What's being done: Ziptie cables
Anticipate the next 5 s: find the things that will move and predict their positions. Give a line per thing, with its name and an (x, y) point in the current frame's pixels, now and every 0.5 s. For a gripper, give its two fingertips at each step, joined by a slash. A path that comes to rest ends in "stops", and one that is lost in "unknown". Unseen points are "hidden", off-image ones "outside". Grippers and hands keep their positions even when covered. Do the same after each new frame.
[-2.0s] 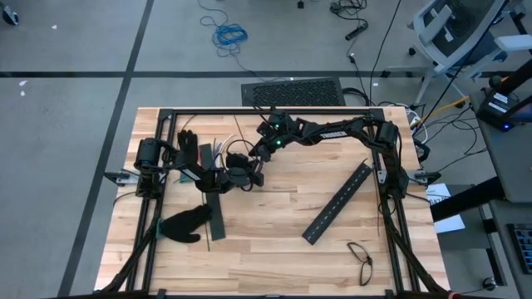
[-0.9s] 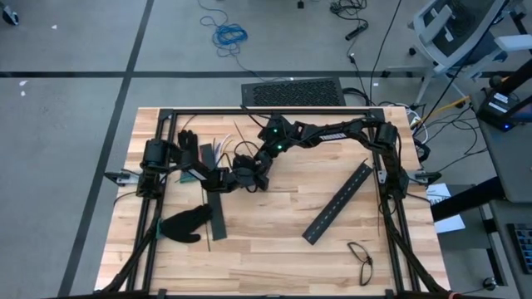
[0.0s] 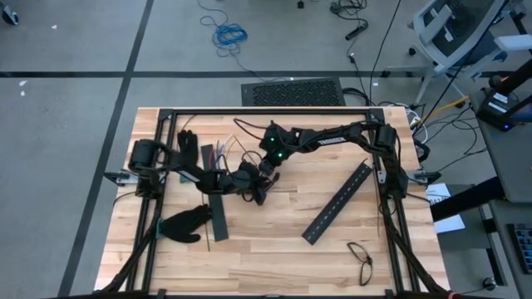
black zip tie: (249, 155) (250, 160) (244, 166) (244, 165) (242, 168) (246, 169) (253, 163) stops
robot's left gripper: (269, 181)/(271, 185) (257, 188)/(259, 192) (255, 189)/(257, 193) (256, 186)/(258, 191) (257, 186)/(259, 191) (255, 185)/(258, 190) (254, 186)/(256, 190) (253, 186)/(255, 190) (253, 186)/(255, 190) (253, 183)/(255, 187) (255, 176)/(257, 181)
robot's right gripper: (260, 168)/(260, 168) (261, 171)/(261, 171) (251, 177)/(251, 177) (249, 177)/(249, 177) (250, 181)/(250, 181) (247, 178)/(251, 175) (251, 170)/(257, 167) (258, 161)/(264, 157) (254, 146)/(260, 142) (279, 162)/(287, 155) (275, 174)/(281, 168)

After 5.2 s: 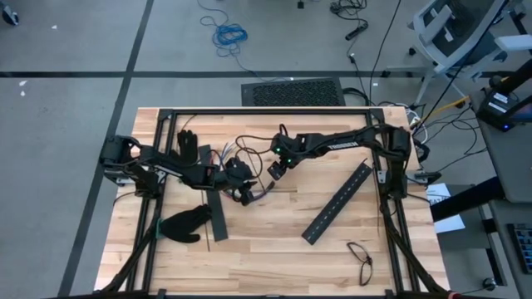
black zip tie: (253, 163) (255, 163) (258, 163) (260, 163) (262, 163) (264, 163) (265, 163) (264, 163) (263, 164) (271, 160) (278, 163)
robot's left gripper: (255, 178)/(257, 183) (258, 176)/(261, 180) (261, 183)/(263, 186) (259, 178)/(261, 181) (262, 181)/(264, 183) (263, 173)/(265, 173) (264, 182)/(266, 184) (264, 174)/(267, 176) (264, 175)/(266, 177) (268, 169)/(269, 169) (273, 174)/(273, 174)
robot's right gripper: (275, 169)/(281, 164) (272, 166)/(279, 160) (272, 164)/(278, 159) (271, 164)/(278, 158) (270, 163)/(277, 158) (268, 162)/(274, 156) (265, 158)/(271, 152) (269, 135)/(276, 130) (270, 134)/(277, 129) (297, 150)/(304, 143) (285, 159)/(291, 157)

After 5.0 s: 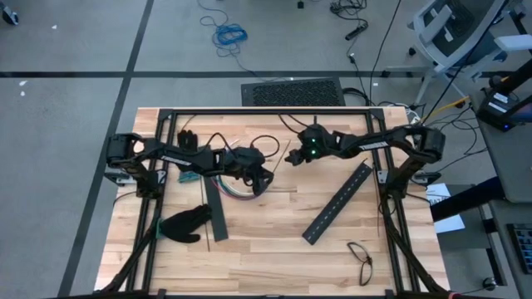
multicolored wire bundle: (230, 178) (230, 178) (230, 180) (229, 181) (227, 183) (227, 183) stops
black zip tie: (278, 163) (277, 172) (267, 177) (259, 177) (259, 180) (259, 182) (260, 187) (260, 190) (256, 196) (259, 197) (261, 197)
robot's left gripper: (273, 174)/(273, 174) (277, 180)/(277, 180) (265, 186)/(265, 186) (262, 187)/(262, 187) (264, 191)/(264, 191) (263, 194)/(263, 194) (261, 202)/(261, 202) (258, 200)/(258, 200) (257, 194)/(257, 194) (261, 194)/(261, 194) (261, 202)/(261, 202)
robot's right gripper: (285, 159)/(291, 157) (268, 169)/(273, 167) (268, 194)/(273, 191) (263, 185)/(269, 181) (262, 186)/(264, 184) (260, 196)/(260, 195) (262, 206)/(263, 202) (259, 214)/(260, 210) stops

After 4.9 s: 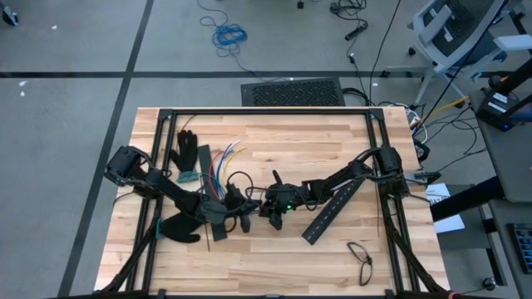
robot's right gripper: (262, 214)/(263, 210) (262, 208)/(263, 204) (264, 213)/(264, 209) (261, 205)/(263, 201) (255, 209)/(256, 204) (260, 200)/(261, 196) (259, 208)/(259, 205) (260, 207)/(260, 204) (260, 210)/(260, 207) stops

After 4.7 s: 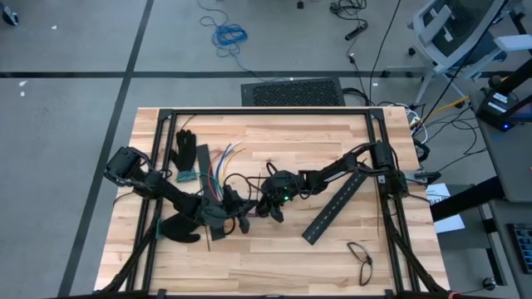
black zip tie: (258, 193) (258, 191) (258, 190) (257, 189) (255, 189) (253, 186) stops
robot's left gripper: (259, 202)/(259, 202) (259, 202)/(259, 202) (259, 201)/(259, 201) (258, 188)/(258, 188) (251, 195)/(251, 195) (250, 194)/(250, 194) (255, 194)/(255, 194) (253, 198)/(253, 198) stops
robot's right gripper: (259, 213)/(259, 210) (256, 210)/(256, 209) (254, 209)/(254, 209) (255, 213)/(255, 213) (260, 210)/(261, 209) (290, 193)/(292, 190) (274, 185)/(275, 183) (268, 195)/(269, 193) (260, 207)/(261, 204) stops

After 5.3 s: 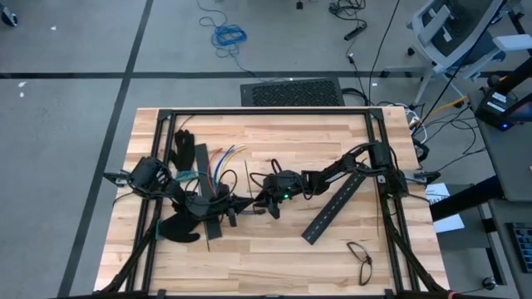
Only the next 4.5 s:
robot's right gripper: (259, 207)/(260, 204) (259, 209)/(260, 204) (268, 212)/(268, 208) (269, 212)/(270, 207) (271, 198)/(272, 194) (262, 202)/(263, 199) (264, 206)/(263, 205) (259, 207)/(259, 206) (265, 203)/(265, 203) (290, 130)/(288, 128)

